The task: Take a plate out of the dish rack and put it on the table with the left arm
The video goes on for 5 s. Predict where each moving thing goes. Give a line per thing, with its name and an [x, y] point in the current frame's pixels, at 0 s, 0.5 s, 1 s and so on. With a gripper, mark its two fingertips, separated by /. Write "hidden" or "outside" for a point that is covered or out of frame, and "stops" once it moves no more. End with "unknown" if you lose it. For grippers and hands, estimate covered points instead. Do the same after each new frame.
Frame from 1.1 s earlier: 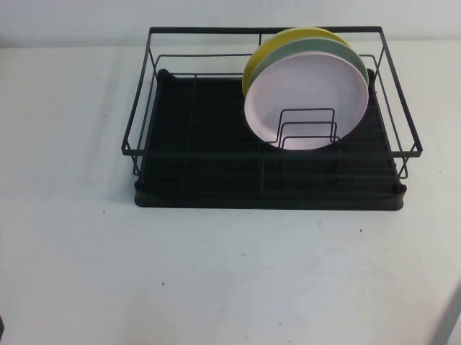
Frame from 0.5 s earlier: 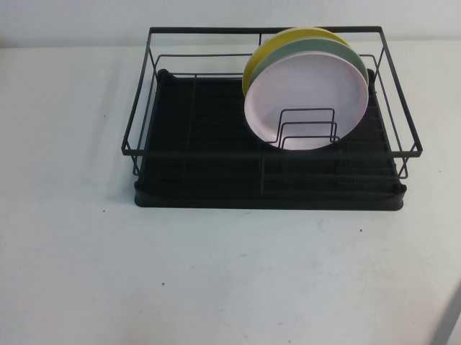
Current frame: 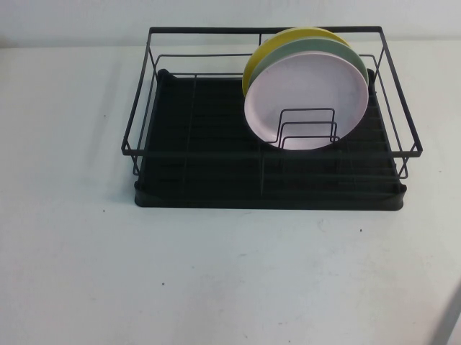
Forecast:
pink plate: [306, 101] [306, 101] [306, 101] [306, 101] [306, 101] [306, 101] [307, 100] [309, 98] [285, 109] [262, 148] [247, 270]
robot's left gripper: outside outside [3, 92]/[3, 92] [167, 53]/[167, 53] [264, 65]/[269, 72] [288, 51]/[301, 75] [288, 51]/[302, 74] [288, 65]/[291, 70] outside [233, 136]/[237, 138] [208, 232]/[212, 234]

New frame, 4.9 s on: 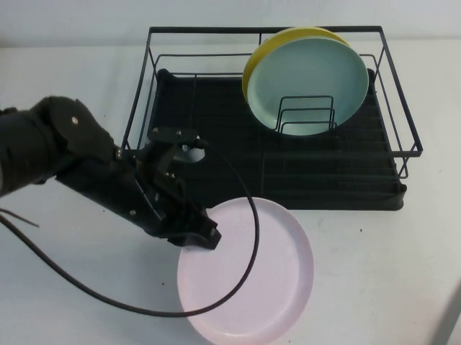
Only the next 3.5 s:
pink plate: [246, 272] [251, 259] stops
robot's left gripper: [211, 240]/[215, 241] [191, 231]/[211, 240] [151, 182]/[155, 184] [80, 230]/[80, 230] [47, 305]/[47, 305] outside outside [1, 332]/[2, 332]

